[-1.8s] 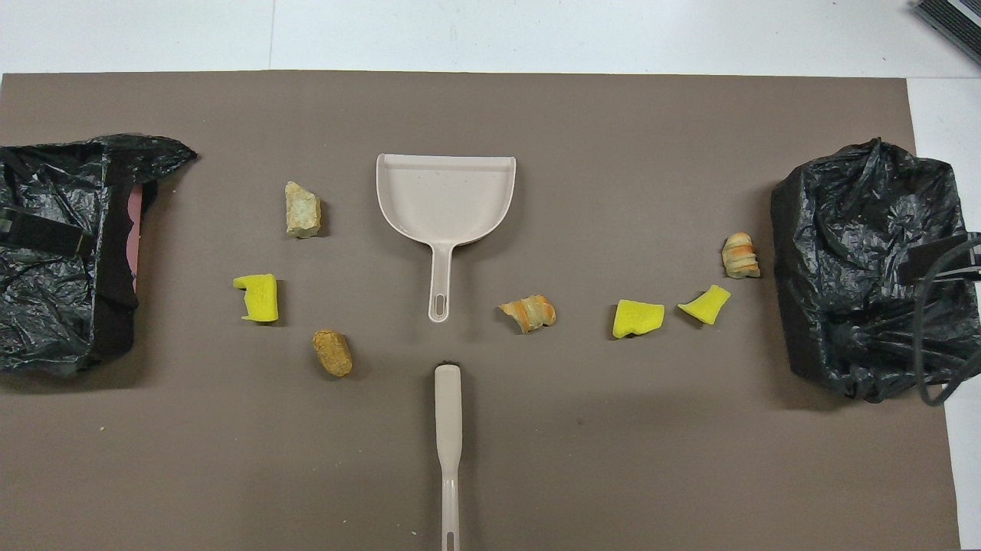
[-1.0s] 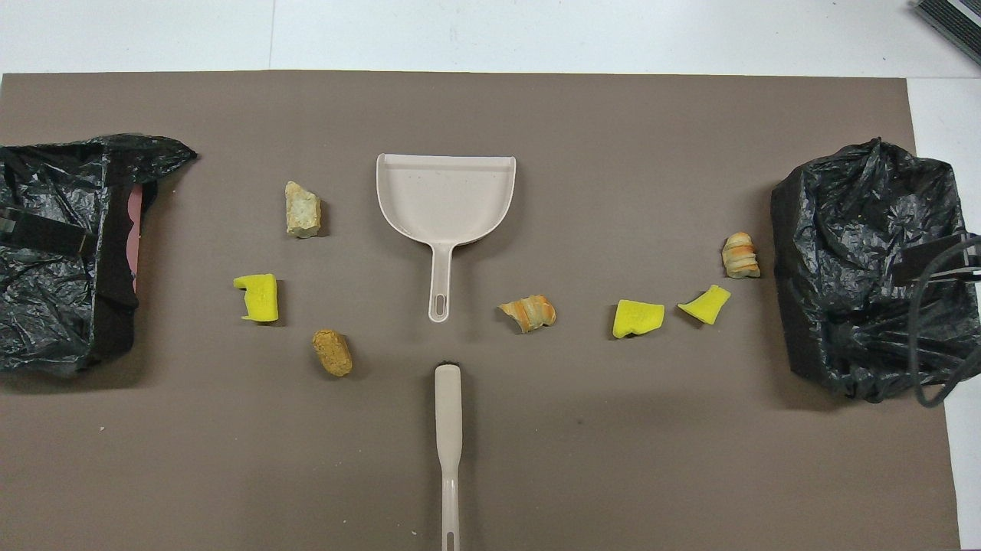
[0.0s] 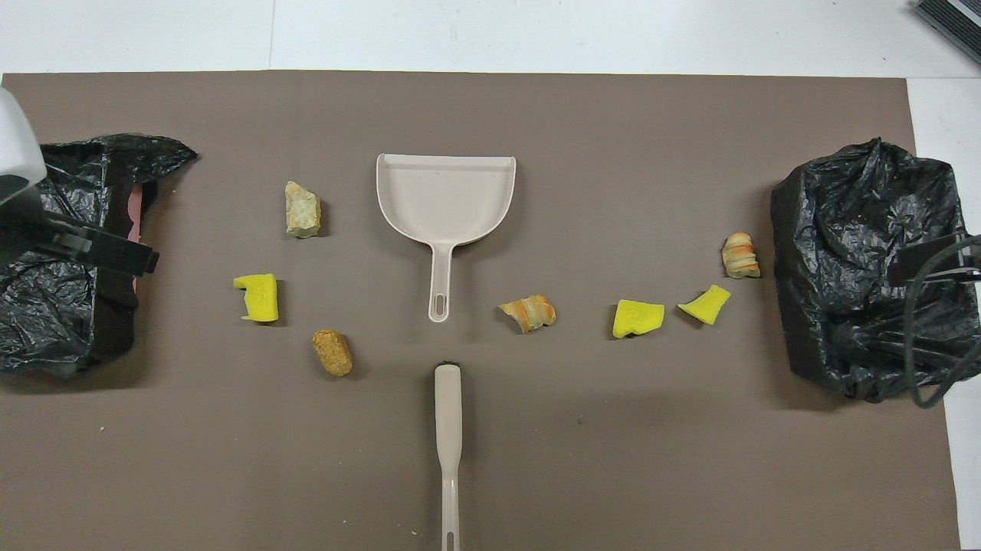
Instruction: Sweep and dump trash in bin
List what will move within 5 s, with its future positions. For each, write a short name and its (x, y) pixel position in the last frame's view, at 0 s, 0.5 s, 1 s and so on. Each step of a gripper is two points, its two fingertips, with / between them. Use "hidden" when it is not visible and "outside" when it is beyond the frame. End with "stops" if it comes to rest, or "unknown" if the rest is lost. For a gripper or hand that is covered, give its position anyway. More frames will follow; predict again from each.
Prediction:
beige dustpan: (444, 211) (444, 211) (444, 211) (444, 211) (444, 211) (444, 211) (444, 211) (447, 211) (467, 193) (478, 199) (472, 239)
beige hand brush: (448, 456) (448, 456) (448, 456) (448, 456) (448, 456) (448, 456) (448, 456) (450, 455) (402, 410) (312, 319) (230, 222)
robot's left gripper: (145, 260)/(63, 236) (261, 318)/(182, 298) (396, 399)/(325, 382) (474, 492)/(413, 478) (485, 524)/(426, 511) (484, 524)/(425, 511) (479, 524)/(423, 511) (457, 517)/(440, 512) (407, 484)/(390, 479) (296, 394)/(277, 387) (205, 286)/(187, 278)
robot's right gripper: outside/(897, 275) outside/(899, 274) (918, 256)/(831, 261) (780, 228)/(705, 236) (637, 229)/(572, 232) (530, 264)/(468, 262) (491, 275)/(435, 271) (476, 285)/(435, 283) (477, 269)/(458, 268) (513, 241)/(491, 244) (546, 276)/(531, 291)

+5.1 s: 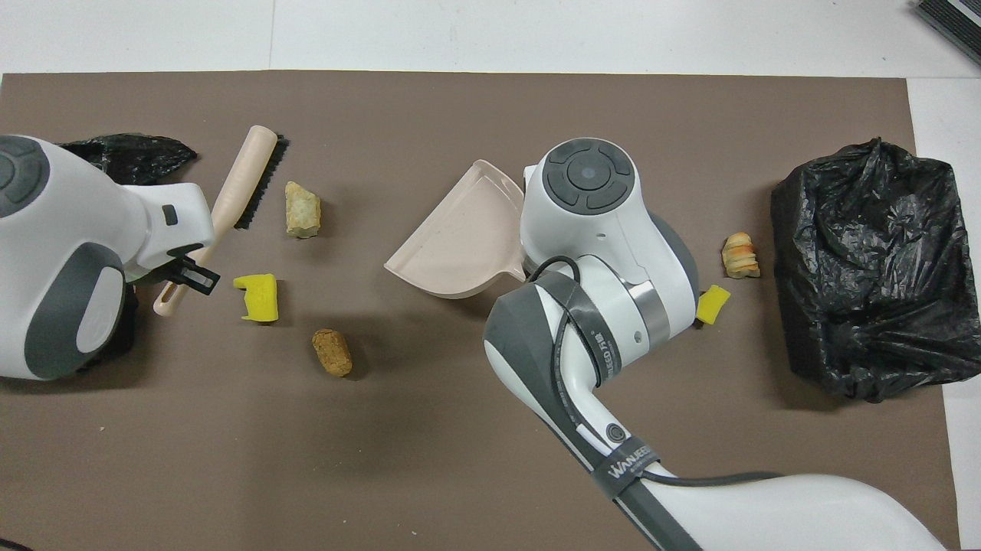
beige dustpan: (474, 243) (483, 270) (482, 278) stops
beige hand brush: (224, 214) (209, 183) (226, 223) (271, 266) (361, 305) (392, 298) (311, 298) (206, 326) (217, 379) (288, 392) (344, 375)
pale bread chunk: (302, 211) (302, 211) (305, 213) (332, 240) (411, 271) (441, 281) stops
brown nugget: (331, 352) (331, 352) (331, 352) (331, 352) hidden hidden hidden (331, 352) (331, 352) (332, 350) (350, 333)
robot's left gripper: (199, 278)/(182, 269) (180, 240)/(165, 232) (194, 276)/(180, 268) (240, 315)/(227, 306) (349, 356)/(334, 350) (407, 357)/(390, 353) (316, 362)/(296, 362) (227, 375)/(207, 382) (254, 422)/(237, 431) (350, 438)/(336, 449) (395, 405)/(384, 419)
robot's right gripper: (549, 276)/(535, 292) (567, 268)/(563, 288) (558, 272)/(556, 292) stops

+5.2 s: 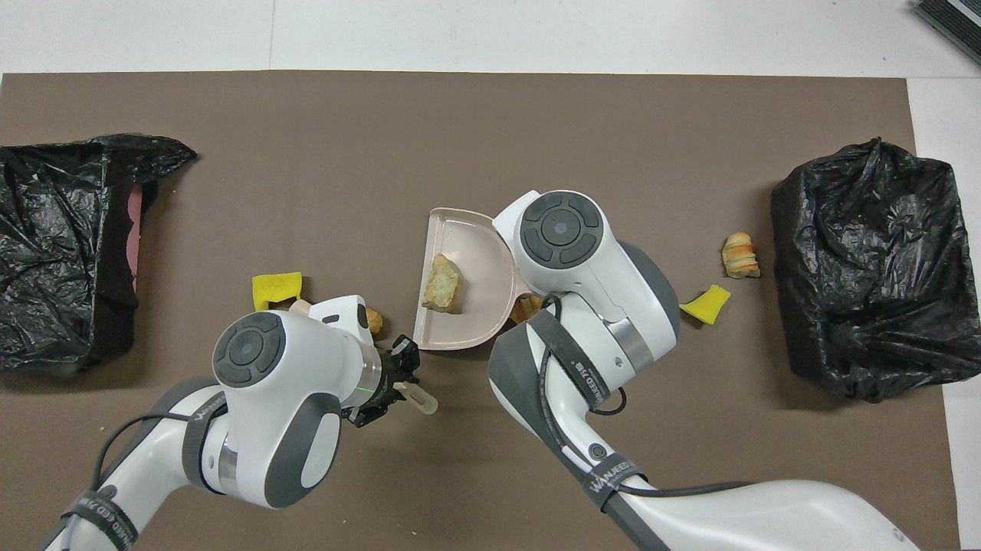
beige dustpan: (481, 282) (481, 282) (477, 290) (473, 298) (462, 307) (455, 311) (455, 307) (468, 290) (484, 274) (560, 261) (645, 246)
beige hand brush: (359, 355) (385, 329) (320, 308) (223, 298) (255, 306) (347, 321) (388, 340) (366, 335) (347, 343) (389, 404) (434, 463)
pale bread chunk: (441, 285) (441, 285) (440, 296) (437, 305) (426, 313) (419, 320) (439, 327) (444, 307) (461, 291) (538, 278) (624, 264)
notched yellow sponge piece: (277, 289) hidden hidden (281, 286) (296, 285) (383, 281) (425, 286) (438, 265) (453, 249) (528, 235) (613, 218)
brown nugget: (365, 318) (390, 280) (389, 274) (389, 274) (386, 275) (401, 270) (449, 271) (466, 255) (482, 238) (557, 222) (643, 204)
robot's left gripper: (413, 376)/(404, 390) (434, 352)/(423, 366) (351, 348)/(335, 359) (232, 352)/(214, 357) (264, 357)/(247, 358) (355, 375)/(339, 373) (399, 392)/(382, 391) (387, 385)/(369, 389) (368, 398)/(349, 402) (404, 455)/(385, 459) (456, 538)/(438, 539)
robot's right gripper: (558, 275)/(556, 295) (558, 275)/(556, 295) (554, 272)/(554, 292) (552, 273)/(554, 293) (539, 280)/(541, 300) (527, 282)/(530, 302) (528, 282)/(530, 302) (550, 266)/(552, 286) (572, 249)/(575, 270) (652, 228)/(656, 249) (741, 213)/(746, 234)

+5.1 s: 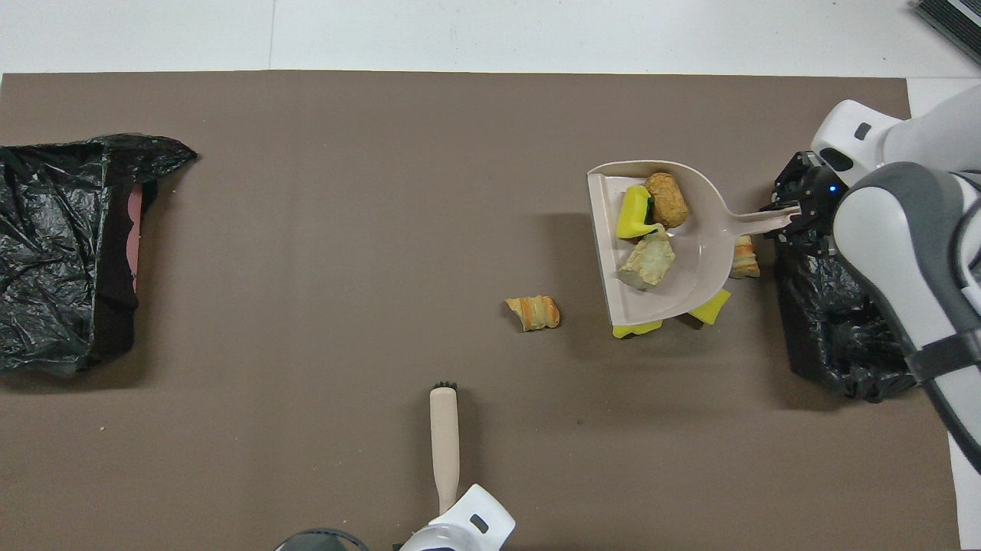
beige dustpan: (668, 242) (782, 239) (904, 240) (936, 252) (954, 254) (968, 250) (921, 242) (817, 210) (712, 173) (669, 171) (615, 187)
pale bread chunk: (647, 260) (756, 260) (873, 262) (911, 269) (880, 272) (855, 272) (851, 272) hidden hidden hidden hidden
notched yellow sponge piece: (636, 213) (746, 211) (867, 213) (904, 224) (869, 233) (853, 231) hidden hidden hidden hidden hidden
brown nugget: (667, 199) (779, 199) (905, 202) (942, 213) (899, 215) (848, 214) hidden hidden (832, 214) hidden hidden
robot's left gripper: (461, 544)/(443, 544) (465, 547)/(448, 548) (467, 549)/(449, 549) (498, 513)/(444, 518) (396, 359)/(330, 357) (247, 262)/(170, 247) (123, 243)/(36, 221) (98, 244)/(11, 220) (102, 247)/(14, 222) (91, 247)/(3, 224) (82, 247)/outside
robot's right gripper: (765, 211)/(769, 232) (894, 213)/(898, 236) outside outside outside outside outside (928, 213)/(922, 239) (819, 215)/(803, 237) (745, 244)/(721, 257) (649, 280)/(622, 282)

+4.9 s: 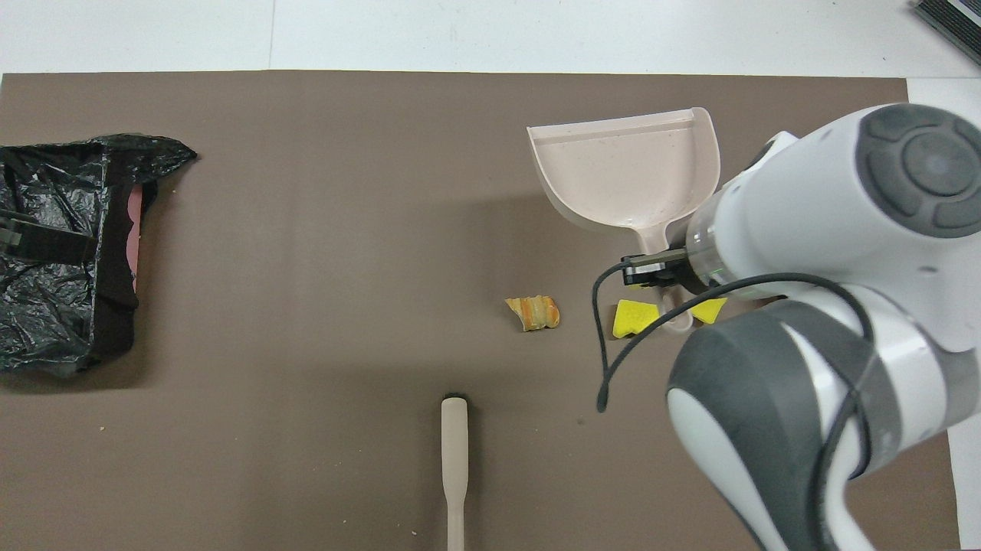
beige dustpan: (633, 182) (538, 207) (479, 213) (469, 214) (469, 214) (469, 214) (469, 214) (469, 214) (469, 214) (470, 214) (459, 211)
beige hand brush: (454, 484) (454, 484) (454, 484) (454, 484) (454, 484) (454, 484) (454, 484) (454, 484) (454, 483) (477, 468) (550, 422)
robot's left gripper: (82, 247)/outside (82, 247)/outside (82, 247)/outside (82, 247)/outside (105, 257)/(18, 232) (124, 257)/(38, 230) (289, 225)/(214, 209) (435, 250)/(370, 241) (493, 272)/(434, 268) (486, 274)/(441, 272) (463, 270)/(444, 267)
robot's right gripper: (672, 274)/(645, 277) (548, 293)/(524, 292) (490, 284)/(468, 283) (480, 277)/(453, 275) (497, 288)/(435, 286) (490, 373)/(426, 373) (487, 472)/(424, 473) (489, 512)/(432, 512) (472, 533)/(436, 533) (465, 519)/(449, 517) (547, 472)/(530, 466)

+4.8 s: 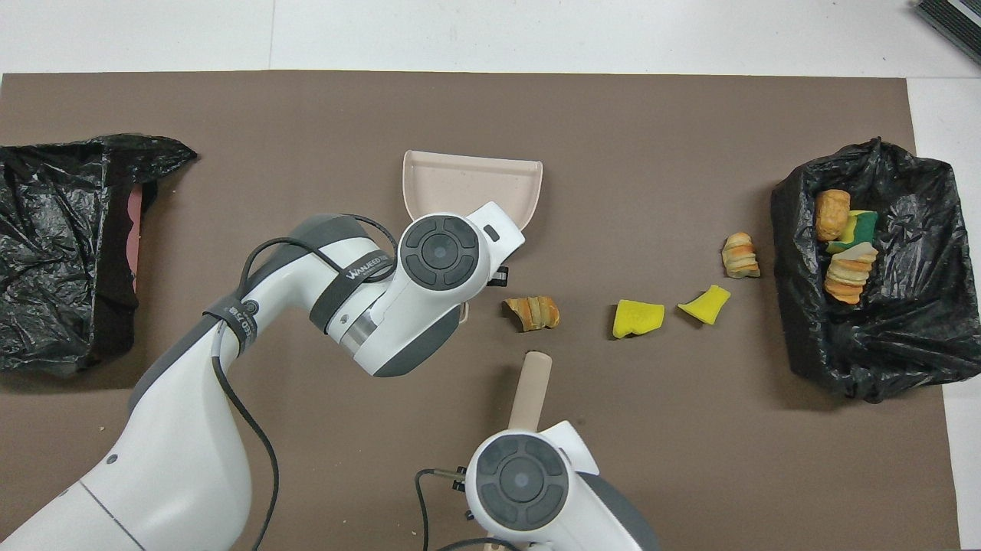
beige dustpan: (471, 213) (437, 208) (415, 238) (414, 290) (418, 304) (425, 318) (425, 318) (425, 319) (425, 323) (429, 332) (434, 337)
beige hand brush: (520, 442) (612, 382) (701, 333) (760, 312) (727, 314) (618, 329) (540, 349) (507, 355) (564, 355) (639, 386) (648, 418)
striped croissant piece: (533, 312) (533, 312) (533, 312) (533, 312) (533, 312) (529, 313) (481, 326) (453, 334) (451, 340) (454, 348) (458, 354)
striped croissant piece: (740, 256) (740, 256) (740, 256) (740, 256) hidden (605, 276) (535, 295) (497, 306) (497, 306) (502, 308) (507, 311)
yellow sponge piece: (638, 318) (638, 318) (638, 318) (638, 318) (632, 322) (592, 349) hidden hidden hidden (575, 364) (575, 364)
yellow sponge wedge: (705, 305) (705, 305) (705, 305) (705, 305) (705, 305) hidden hidden (636, 341) hidden (636, 341) (634, 348)
robot's left gripper: (471, 274)/(453, 272) (410, 260)/(393, 250) (334, 267)/(325, 249) (334, 313)/(330, 294) (337, 329)/(333, 310) (342, 343)/(339, 323) (342, 342)/(339, 323) (342, 343)/(339, 324) (341, 344)/(339, 325) (345, 346)/(344, 327) (350, 352)/(349, 332)
robot's right gripper: (517, 494)/(501, 489) (617, 424)/(600, 419) (714, 367)/(696, 366) (779, 349)/(762, 350) (747, 344)/(730, 345) (636, 361)/(621, 365) (562, 384)/(547, 387) (492, 398)/(477, 400) (582, 390)/(566, 391) (654, 429)/(637, 426) (648, 468)/(633, 462)

